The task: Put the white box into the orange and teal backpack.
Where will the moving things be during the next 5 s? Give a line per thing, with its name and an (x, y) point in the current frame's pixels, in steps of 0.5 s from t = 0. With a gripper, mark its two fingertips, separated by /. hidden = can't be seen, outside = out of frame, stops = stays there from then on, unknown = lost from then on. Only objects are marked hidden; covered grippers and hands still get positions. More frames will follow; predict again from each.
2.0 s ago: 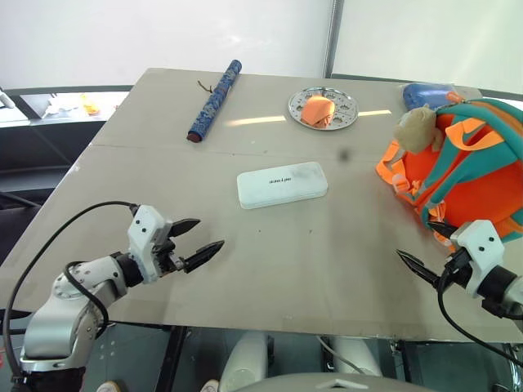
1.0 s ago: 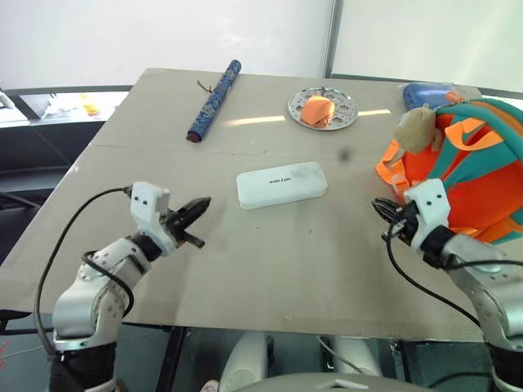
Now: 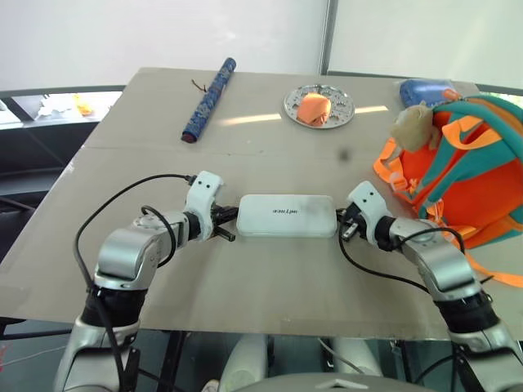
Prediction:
white box: (287, 216) (292, 224) (290, 223) (280, 217) (283, 203) (288, 190) (266, 166) (217, 116) (211, 129) (214, 155) (227, 154)
orange and teal backpack: (469, 170) (469, 170) (469, 170) (469, 170) (469, 170) (469, 168) (442, 162) (342, 159) (336, 166) (347, 158) (355, 157)
beige plush bear keychain: (416, 129) (416, 129) (416, 129) (416, 129) (416, 129) (417, 126) (384, 122) (254, 147) (265, 197) (296, 215) (306, 204)
left gripper: (240, 210)/(240, 212) (222, 210)/(223, 211) (258, 223)/(255, 226) (272, 218)/(269, 222) (273, 204)/(270, 209) (279, 192)/(275, 197) (259, 170)/(257, 175) (214, 124)/(213, 131) (204, 137)/(203, 144) (204, 166)/(202, 171) (219, 167)/(216, 167)
right gripper: (335, 214)/(336, 212) (342, 223)/(342, 221) (339, 221)/(340, 218) (330, 213)/(334, 208) (360, 217)/(396, 194) (415, 189)/(447, 182) (406, 157)/(413, 154) (334, 177)/(338, 173) (334, 187)/(337, 185) (346, 166)/(350, 164) (343, 168)/(347, 165)

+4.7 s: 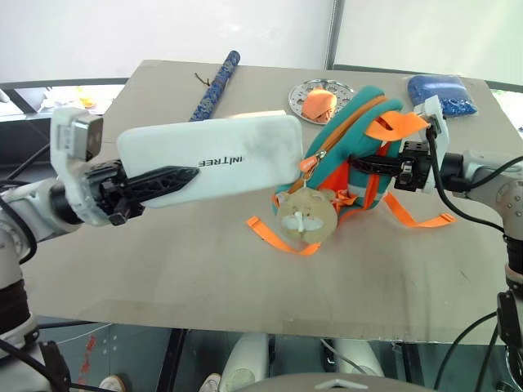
white box: (211, 159) (235, 151) (259, 144) (274, 139) hidden hidden hidden hidden hidden hidden hidden
orange and teal backpack: (348, 157) (359, 157) (370, 158) (374, 165) (369, 173) (365, 168) (362, 162) (357, 151) (351, 138) (374, 139) (409, 141)
beige plush bear keychain: (306, 215) (306, 199) (306, 183) (299, 180) (284, 184) (288, 171) (307, 165) (298, 164) (272, 179) (291, 196) (320, 190)
left gripper: (199, 170)/(197, 175) (228, 166)/(226, 163) (257, 162)/(254, 152) (294, 160)/(291, 146) (320, 159)/(318, 145) (303, 161)/(300, 143) (298, 171)/(293, 156) (296, 174)/(293, 169) (269, 188)/(265, 185) (289, 205)/(285, 202) (321, 199)/(311, 189)
right gripper: (347, 162)/(351, 159) (341, 171)/(345, 168) (335, 180)/(339, 177) (328, 193)/(333, 190) (327, 198)/(331, 195) (332, 181)/(336, 179) (334, 171)/(338, 169) (349, 143)/(353, 141) (374, 107)/(378, 104) (407, 115)/(411, 113) (431, 141)/(446, 135)

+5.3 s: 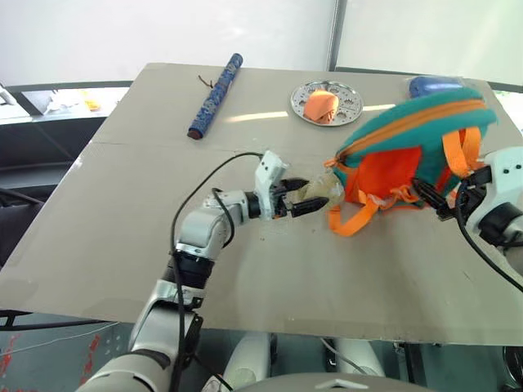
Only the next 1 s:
orange and teal backpack: (414, 150) (422, 175) (422, 157)
beige plush bear keychain: (321, 190) (320, 184) (325, 180)
left gripper: (329, 199)/(310, 181) (267, 227)/(245, 208) (239, 234)/(215, 216)
right gripper: (412, 180)/(441, 169) (412, 256)/(447, 228) (431, 246)/(466, 220)

